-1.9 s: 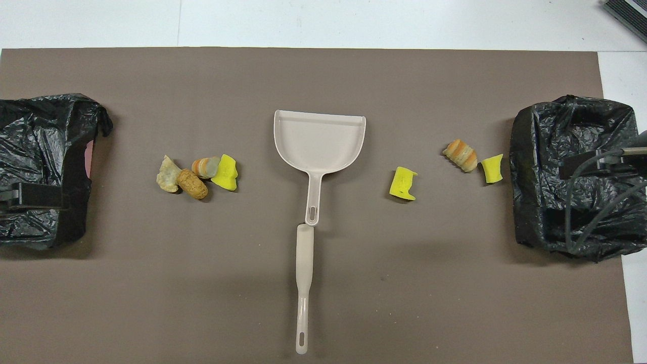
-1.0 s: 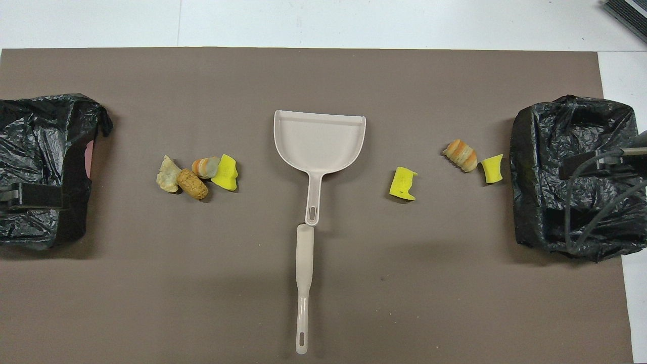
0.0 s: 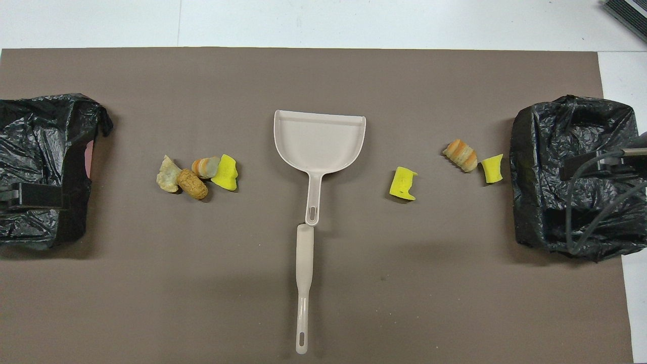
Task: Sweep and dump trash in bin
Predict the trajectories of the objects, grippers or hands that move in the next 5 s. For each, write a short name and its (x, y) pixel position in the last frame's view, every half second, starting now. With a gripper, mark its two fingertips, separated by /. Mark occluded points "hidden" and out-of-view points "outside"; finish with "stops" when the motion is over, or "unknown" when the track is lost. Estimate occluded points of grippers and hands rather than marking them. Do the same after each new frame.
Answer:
beige dustpan: (318, 150) (318, 150) (318, 150) (318, 150) (318, 150) (318, 150) (318, 150) (318, 152) (319, 153) (316, 134) (314, 143)
beige hand brush: (303, 283) (303, 283) (303, 283) (303, 283) (303, 283) (303, 283) (303, 283) (290, 283) (263, 277) (163, 216) (117, 186)
robot's left gripper: (59, 201)/outside (61, 201)/(1, 209) (169, 201)/(117, 200) (279, 274)/(234, 268) (319, 310)/(281, 303) (316, 313)/(286, 307) (306, 304)/(296, 302) (291, 307)/(280, 305) (233, 290)/(221, 288) (156, 240)/(144, 241) (131, 212)/(119, 215)
robot's right gripper: (619, 173)/(564, 173) (599, 177)/(547, 180) (509, 164)/(464, 172) (418, 155)/(378, 160) (352, 161)/(314, 160) (333, 167)/(298, 166) (334, 183)/(305, 182) (331, 191)/(310, 191) (329, 201)/(316, 201) (348, 179)/(336, 184) (371, 180)/(362, 190)

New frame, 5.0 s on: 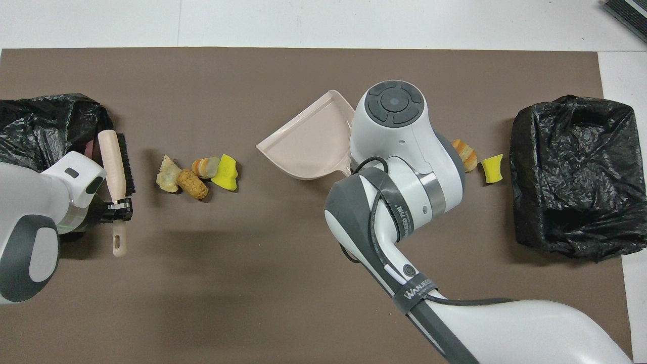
beige dustpan: (313, 142) (317, 162) (327, 181) (317, 187) stops
beige hand brush: (115, 186) (143, 188) (174, 191) (235, 200) (263, 203) (262, 202) (228, 241) (259, 239) (270, 223) (258, 218) (198, 128)
pale dumpling-shaped food piece: (168, 175) (168, 175) (191, 173) (252, 154) (272, 145) (274, 142) (260, 178) (258, 175) (264, 160) (267, 158) (260, 174)
brown nugget: (192, 184) (192, 184) (211, 189) (257, 208) (275, 214) (274, 214) (266, 218) (280, 211) (298, 208) stops
striped croissant piece: (207, 167) (207, 167) (216, 162) (255, 180) (288, 184) (288, 184) (286, 185) (286, 185) (288, 182) stops
yellow sponge scrap: (225, 173) (225, 173) (238, 165) (271, 142) (274, 133) (273, 132) (260, 148) (258, 146) (257, 138) (254, 136) (250, 129)
robot's left gripper: (129, 213)/(118, 216) (161, 215)/(151, 216) (201, 217)/(191, 218) (244, 225)/(234, 226) (268, 228)/(258, 228) (250, 237)/(239, 238) (244, 262)/(234, 268) (274, 259)/(264, 263) (276, 246)/(265, 246) (221, 209)/(211, 206) (191, 155)/(180, 151)
robot's right gripper: (370, 181)/(361, 190) (388, 176)/(385, 189) (381, 180)/(380, 193) (372, 177)/(372, 190) stops

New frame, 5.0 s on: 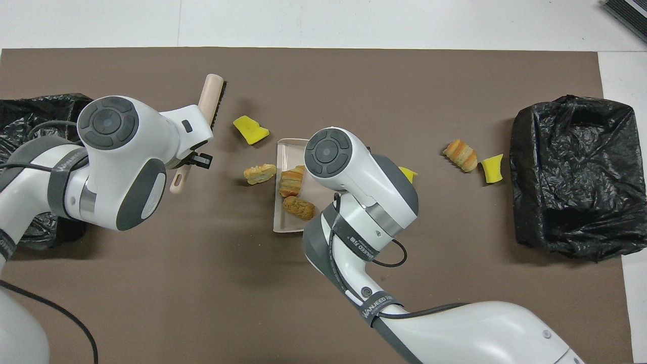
beige dustpan: (315, 186) (315, 186) (315, 186) (316, 185) (319, 173) (353, 156) (422, 144) (488, 141) (557, 141) (633, 139) (634, 138)
beige hand brush: (198, 128) (197, 126) (224, 168) (255, 202) (249, 211) (253, 234) (279, 264) (284, 271) stops
pale dumpling-shaped food piece: (260, 174) (259, 172) (269, 173) (290, 181) (303, 174) (333, 154) (400, 143) (465, 140) (533, 140) (601, 140) (581, 148)
brown nugget: (298, 207) (298, 207) (298, 207) (301, 210) (304, 202) (337, 187) (407, 178) (476, 176) (544, 178) (607, 179) (584, 185)
striped croissant piece: (291, 182) (291, 182) (293, 182) (309, 190) (323, 186) (358, 170) (428, 158) (494, 153) (561, 155) (626, 155) (604, 157)
yellow sponge scrap: (250, 129) (250, 129) (265, 142) (290, 156) (303, 148) (333, 128) (398, 115) (460, 112) (530, 113) (605, 114) (595, 124)
robot's left gripper: (192, 156)/(181, 152) (202, 172)/(193, 167) (229, 215)/(219, 211) (264, 236)/(254, 233) (253, 224)/(241, 225) (261, 268)/(249, 270) (291, 294)/(280, 295) (292, 293)/(282, 295) (292, 284)/(270, 286) (255, 219)/(216, 229) (180, 194)/(139, 200)
robot's right gripper: (369, 176)/(369, 189) (369, 176)/(369, 189) (369, 176)/(369, 189) (368, 174)/(368, 187) (370, 165)/(369, 178) (415, 146)/(414, 160) (498, 128)/(498, 143) (608, 126)/(612, 141) outside outside outside

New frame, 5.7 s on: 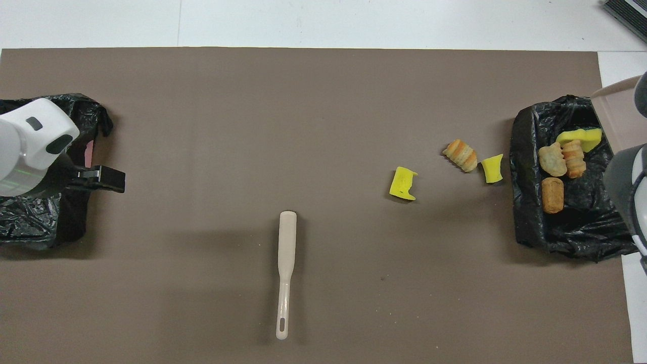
beige dustpan: (635, 136) (604, 147) (571, 149) (555, 131) (483, 116) (361, 135) (324, 127) (314, 120) stops
robot's left gripper: (101, 181)/(48, 183) (68, 180)/(10, 185) (62, 184)/(1, 189) stops
robot's right gripper: outside outside outside (601, 152)/(592, 164) (478, 178)/(464, 183) (370, 193)/(356, 194) (332, 170)/(320, 170) (322, 167)/(306, 167) (339, 149)/(300, 148) (418, 123)/(375, 127) (511, 98)/(462, 105)

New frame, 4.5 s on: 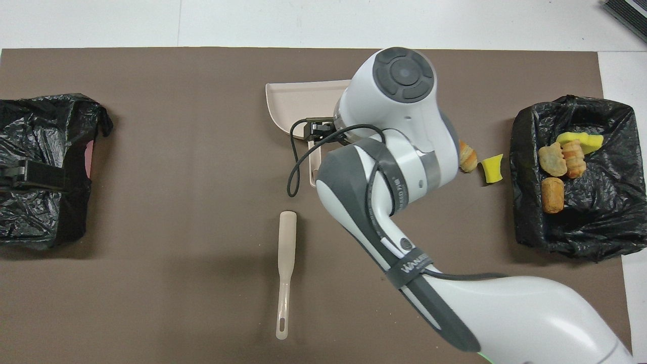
beige dustpan: (312, 119) (312, 119) (312, 119) (312, 119) (312, 119) (312, 119) (312, 119) (307, 117) (274, 107) (232, 141) (217, 161)
robot's left gripper: (60, 184)/outside (60, 185)/outside (140, 141)/(85, 144) (256, 132)/(212, 135) (331, 147)/(293, 147) (332, 154)/(296, 152) (324, 160)/(303, 159) (307, 157)/(295, 155) (239, 149)/(228, 141) (167, 169)/(163, 157) (147, 177)/(146, 165)
robot's right gripper: (408, 126)/(365, 129) (501, 99)/(453, 105) (589, 105)/(536, 112) (628, 143)/(572, 147) (614, 156)/(561, 159) (609, 157)/(556, 160) (594, 155)/(543, 159) (540, 172)/(494, 181) (446, 202)/(405, 210) (374, 245)/(331, 245) (322, 282)/(283, 277)

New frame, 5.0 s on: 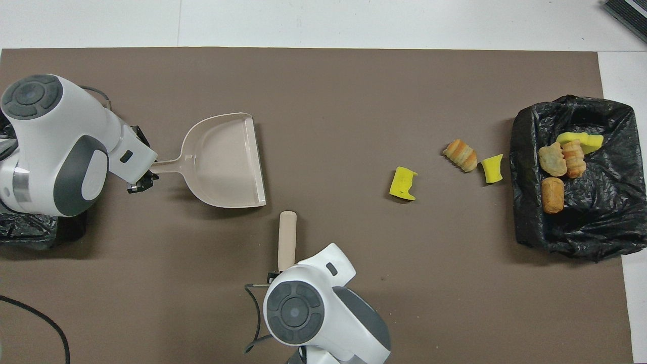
beige dustpan: (216, 163) (203, 180) (202, 181) (203, 181) (212, 180) (239, 180) (261, 186) (285, 194) stops
beige hand brush: (285, 269) (285, 269) (285, 269) (285, 269) (297, 262) (333, 242) (346, 236) hidden (516, 190) (481, 190) (431, 185)
striped croissant piece: (460, 155) (460, 155) (460, 155) (460, 155) (460, 155) (460, 155) (460, 155) (460, 155) (459, 154) (440, 149) (396, 136)
small yellow sponge scrap: (492, 169) (492, 169) (492, 169) (492, 169) (492, 169) (492, 169) (492, 169) hidden (490, 168) (462, 165) (406, 163)
robot's left gripper: (144, 179)/(143, 166) (136, 192)/(135, 179) (136, 192)/(135, 180) (138, 192)/(137, 179) (140, 192)/(138, 179) (188, 199)/(185, 186) (214, 213)/(211, 201) (231, 216)/(227, 204) stops
robot's right gripper: (319, 283)/(281, 278) (308, 286)/(279, 283) (296, 291)/(276, 290) (293, 295)/(277, 294) (294, 295)/(283, 295) (356, 260)/(344, 259) (446, 227)/(434, 226) (521, 213)/(509, 212) (516, 217)/(505, 217) (482, 207)/(471, 207) (425, 209)/(415, 211)

